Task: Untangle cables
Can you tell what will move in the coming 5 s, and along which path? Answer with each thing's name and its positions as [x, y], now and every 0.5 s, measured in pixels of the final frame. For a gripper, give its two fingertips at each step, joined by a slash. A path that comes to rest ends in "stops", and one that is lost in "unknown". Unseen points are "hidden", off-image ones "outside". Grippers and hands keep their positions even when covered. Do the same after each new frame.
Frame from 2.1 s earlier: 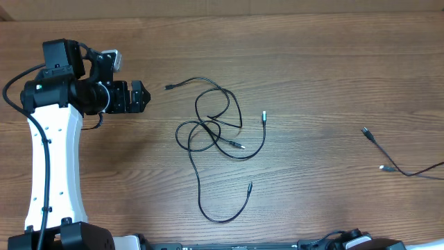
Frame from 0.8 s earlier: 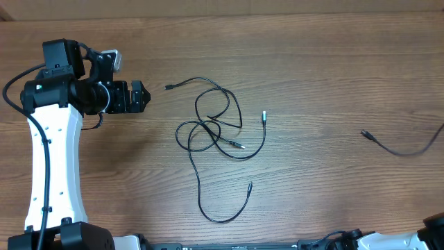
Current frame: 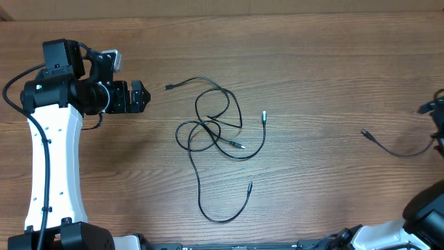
black cable with dark plugs: [407, 147] [407, 147] [407, 147] [407, 147] [407, 149] [412, 161] [430, 167] hidden hidden hidden hidden
robot's right gripper: [420, 114]/[437, 146] [402, 135]/[422, 164] [399, 144]/[414, 166] [403, 152]/[412, 164] [409, 158]/[412, 164] [419, 171]/[419, 171] outside outside outside outside outside

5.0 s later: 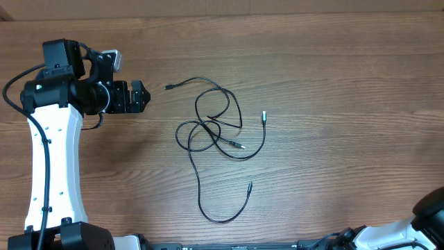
kinked black USB cable: [214, 109] [214, 109] [214, 109] [214, 109] [214, 109] [214, 109] [214, 109] [218, 102] [238, 91] [328, 43] [414, 113]
black cable with silver plugs: [217, 158] [217, 158] [217, 158] [217, 158] [217, 158] [217, 158] [217, 158] [217, 158] [219, 158] [231, 155] [232, 154]
robot's right gripper: outside [347, 82]/[369, 93] [271, 101]/[294, 97] [236, 128]/[256, 113] [227, 135]/[244, 116] [226, 135]/[240, 113] [226, 133]/[230, 125] [228, 120]/[228, 120] [265, 33]/[265, 33] outside outside

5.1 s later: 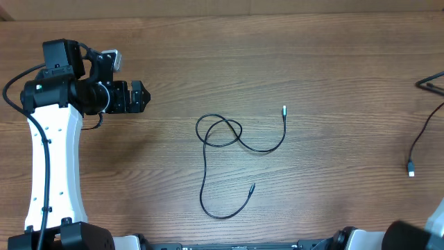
kinked black USB cable: [426, 125] [413, 106] [420, 115] [424, 122] [424, 126] stops
black cable with silver plugs: [232, 154] [232, 154] [232, 154] [232, 154] [232, 154] [232, 154] [232, 154] [232, 154] [231, 156] [231, 145] [245, 76]
robot's right gripper: outside outside outside outside [395, 59]/[410, 76] [297, 77]/[317, 83] [237, 130]/[255, 116] [227, 137]/[243, 117] [230, 131]/[233, 128] [230, 128]/[230, 128] [261, 58]/[261, 58]

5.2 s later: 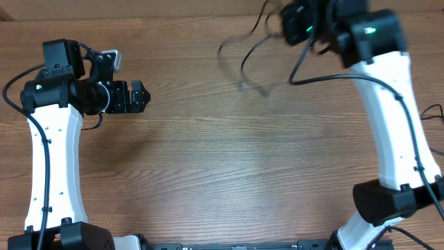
black cable with silver plugs: [251, 49] [350, 50] [374, 58] [398, 66] [413, 71] stops
robot's left gripper: [116, 99]/[149, 97] [116, 99]/[149, 97] [116, 99]/[149, 97] [116, 99]/[149, 97] [116, 99]/[149, 97] [116, 99]/[149, 97] [116, 99]/[149, 97] [116, 99]/[149, 97] [116, 99]/[149, 97] [116, 99]/[149, 97] [114, 81]/[151, 84]
robot's right gripper: [286, 15]/[286, 15] outside outside outside [417, 59]/outside [396, 62]/[422, 81] [331, 44]/[364, 52] [280, 48]/[316, 45] stops

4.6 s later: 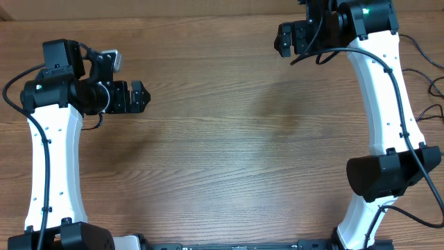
robot's left gripper: [116, 99]/[149, 97] [116, 70]/[154, 76] [97, 39]/[149, 58] [102, 66]/[161, 96] [117, 128]/[170, 144] [114, 127]/[161, 136] [113, 147]/[151, 146] [109, 148]/[147, 146] stops

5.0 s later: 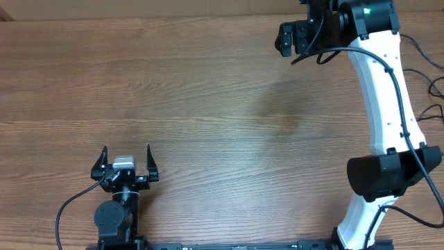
robot's right gripper: [279, 46]/[314, 43] [283, 16]/[321, 10] [292, 14]/[333, 5] [295, 61]/[335, 47] [300, 101]/[339, 85] [297, 133]/[333, 118] [301, 141]/[335, 132] [306, 144]/[340, 139] [308, 143]/[343, 138] stops

